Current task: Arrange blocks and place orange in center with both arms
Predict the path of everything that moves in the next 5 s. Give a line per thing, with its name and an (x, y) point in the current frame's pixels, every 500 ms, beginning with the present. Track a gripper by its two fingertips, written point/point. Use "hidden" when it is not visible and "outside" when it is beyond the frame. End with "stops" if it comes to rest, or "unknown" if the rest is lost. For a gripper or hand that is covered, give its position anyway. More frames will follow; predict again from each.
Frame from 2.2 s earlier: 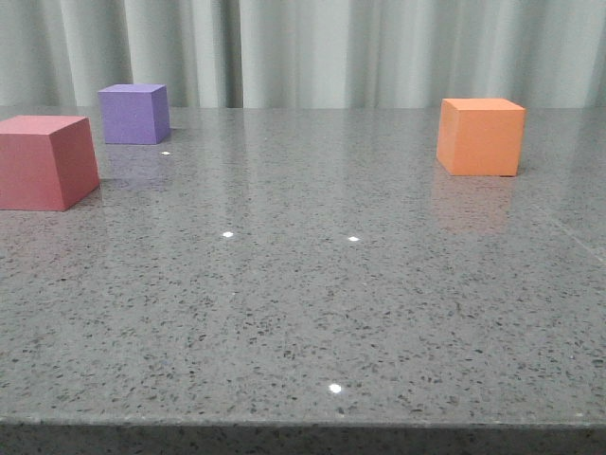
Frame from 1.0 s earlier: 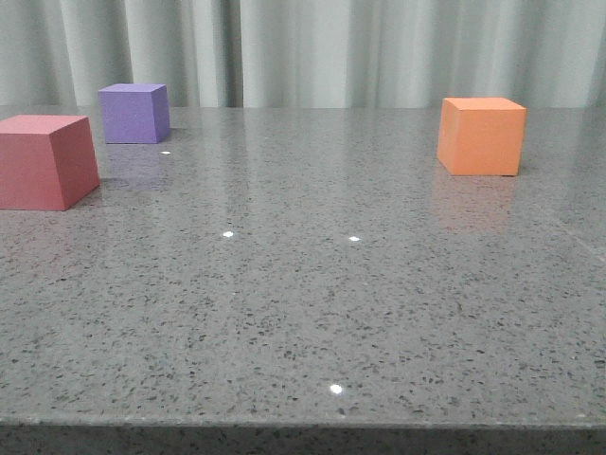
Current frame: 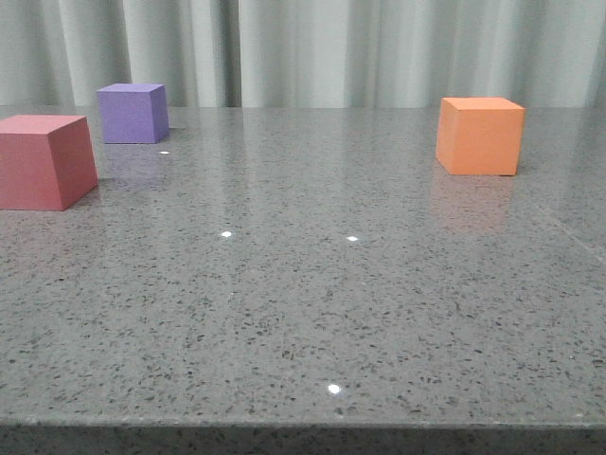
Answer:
orange block: (482, 136) (482, 136) (482, 136) (482, 136) (483, 136) (455, 105) (333, 58) (299, 89) (265, 120) (252, 133) (252, 133)
robot's right gripper: outside outside/(587, 11) (482, 52)/(545, 55) (469, 56)/(530, 60) (458, 113)/(516, 116) (458, 111)/(507, 115) (315, 29)/(365, 42) (233, 87)/(283, 93) (236, 106)/(286, 112) (233, 103)/(294, 109) outside

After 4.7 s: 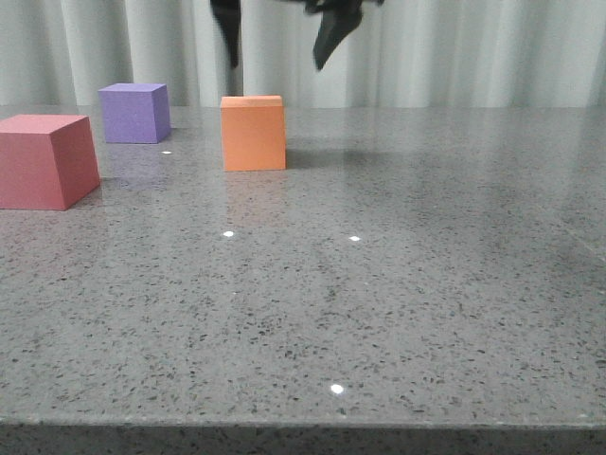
robot's right gripper: (247, 61)/(310, 65) outside outside outside outside outside stops

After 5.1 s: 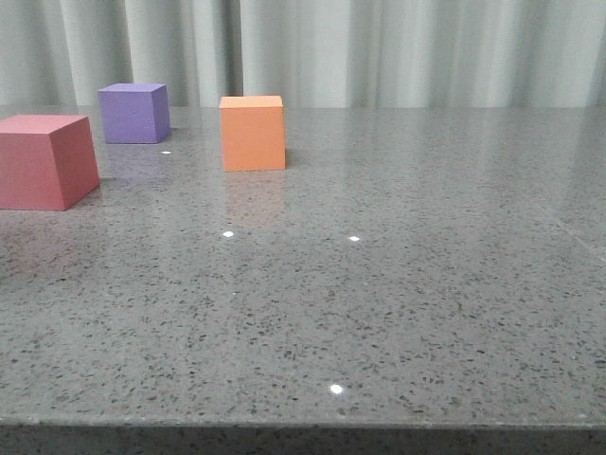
orange block: (252, 133) (252, 133) (252, 133) (252, 133) (252, 133) (252, 133) (233, 105) (175, 40) (83, 55) (91, 100) (104, 124)
robot's left gripper: outside outside outside (213, 1)/outside (216, 54)/(286, 41) (221, 109)/(288, 100) (243, 107)/(279, 101) (170, 12)/(208, 9) (60, 17)/(96, 13) (72, 58)/(103, 53) (87, 106)/(116, 101)

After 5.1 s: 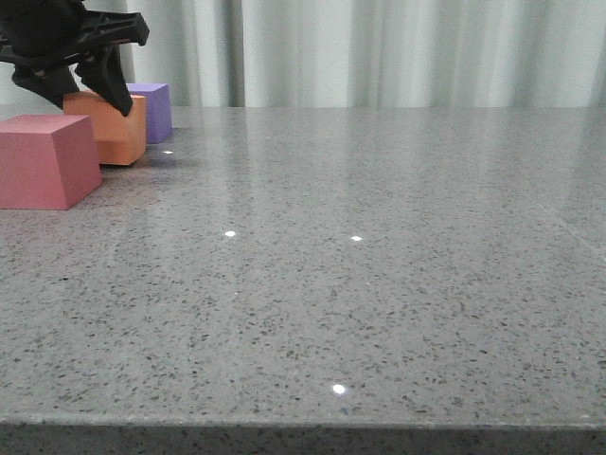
robot's left gripper: (87, 105)/(116, 100) (81, 107)/(124, 100) (53, 53)/(120, 42) outside outside outside outside outside outside outside outside

